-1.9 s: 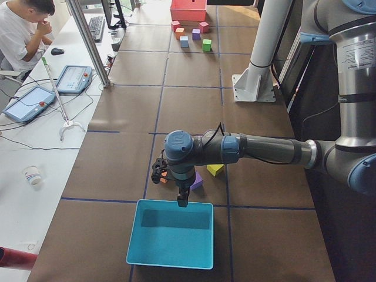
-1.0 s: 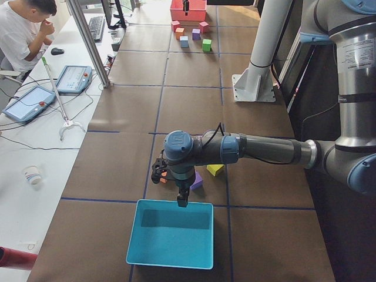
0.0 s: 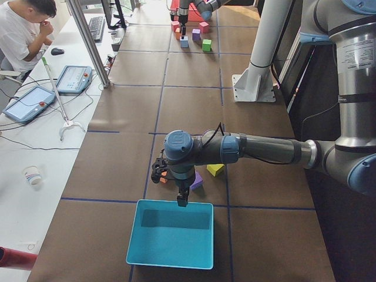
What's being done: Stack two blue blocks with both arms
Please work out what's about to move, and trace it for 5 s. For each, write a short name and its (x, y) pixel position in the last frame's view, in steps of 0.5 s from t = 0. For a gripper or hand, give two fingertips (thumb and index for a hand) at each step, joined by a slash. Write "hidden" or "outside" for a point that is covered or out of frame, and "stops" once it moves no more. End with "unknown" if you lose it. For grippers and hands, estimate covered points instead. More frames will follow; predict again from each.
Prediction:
light blue block: (184, 42) (184, 42) (184, 46) (184, 60) (184, 73) (184, 80) (185, 82) stops
hand on the left: (46, 22)/(50, 23) (47, 23)/(51, 26) (48, 26)/(52, 29) (48, 32)/(51, 34) (48, 37)/(51, 40) (44, 40)/(48, 42) (39, 40)/(43, 43) (33, 39)/(38, 43) (26, 36)/(31, 39) (18, 31)/(23, 33) (12, 27)/(17, 28)
hand on the right: (47, 22)/(51, 23) (48, 23)/(52, 26) (48, 25)/(52, 29) (47, 30)/(51, 33) (45, 34)/(49, 38) (42, 36)/(46, 40) (38, 36)/(40, 40) (34, 35)/(34, 40) (27, 33)/(25, 36) (20, 29)/(17, 32) (15, 26)/(10, 28)
robot's left gripper: (186, 203)/(190, 182) (186, 203)/(190, 182) (186, 203)/(190, 182) (186, 203)/(190, 182) (186, 203)/(190, 182) (186, 203)/(189, 181) (185, 202)/(189, 181) (184, 202)/(188, 180) (164, 188)/(173, 169) (159, 166)/(166, 147) (169, 149)/(173, 134)
robot's right gripper: (179, 36)/(177, 30) (181, 40)/(179, 34) (182, 42)/(180, 37) (177, 47)/(176, 43) (177, 69)/(177, 64) (184, 84)/(185, 79) (184, 86)/(185, 80) (177, 74)/(179, 66) (166, 40)/(165, 33) (176, 9)/(172, 3) outside

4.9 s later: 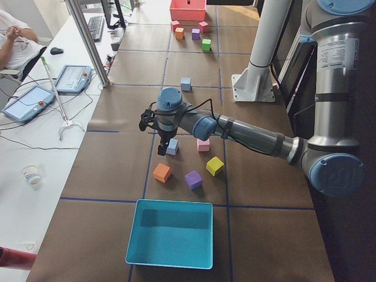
light blue block: (172, 147) (172, 147) (172, 147) (172, 147) (172, 145) (167, 127) (169, 107) (178, 84) (184, 73) (185, 75) (186, 77)
hand on the left: (12, 28)/(18, 29) (13, 26)/(17, 26) (13, 24)/(16, 23) (13, 23)/(16, 21) (12, 24)/(18, 24) (8, 24)/(14, 26) stops
hand on the right: (15, 26)/(10, 28) (15, 25)/(10, 27) (15, 24)/(9, 27) (15, 23)/(9, 26) (14, 22)/(8, 25) (9, 22)/(4, 24) stops
robot's left gripper: (167, 151)/(172, 134) (168, 148)/(173, 134) (166, 148)/(171, 134) (168, 150)/(173, 137) (169, 154)/(173, 143) (167, 143)/(170, 135) (164, 104)/(166, 97) (176, 79)/(176, 73) (182, 78)/(183, 73) (183, 81)/(183, 76) (183, 81)/(184, 76)

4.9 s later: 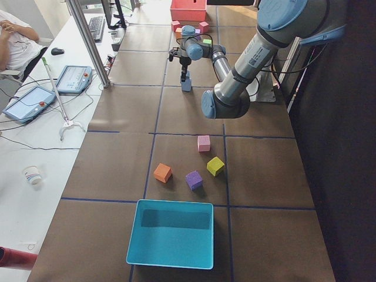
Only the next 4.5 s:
hand on the left: (6, 26)/(11, 27) (6, 26)/(11, 27) (6, 25)/(11, 26) (5, 25)/(11, 26) (4, 23)/(10, 25) (4, 22)/(9, 23) (3, 23)/(9, 24) (3, 23)/(8, 25) (2, 21)/(6, 19) (2, 18)/(4, 15)
hand on the right: (6, 22)/(1, 24) (6, 22)/(1, 24) (6, 22)/(1, 23) (6, 22)/(1, 23) (6, 22)/(2, 22) (6, 21)/(2, 21) (6, 22)/(2, 22) (6, 23)/(1, 23) (7, 22)/(3, 19) (8, 21)/(5, 15)
robot's left gripper: (183, 81)/(184, 76) (185, 81)/(186, 76) (185, 81)/(187, 74) (180, 77)/(181, 68) (167, 97)/(172, 86) (153, 149)/(163, 134) (171, 190)/(178, 170) (181, 204)/(186, 183) stops

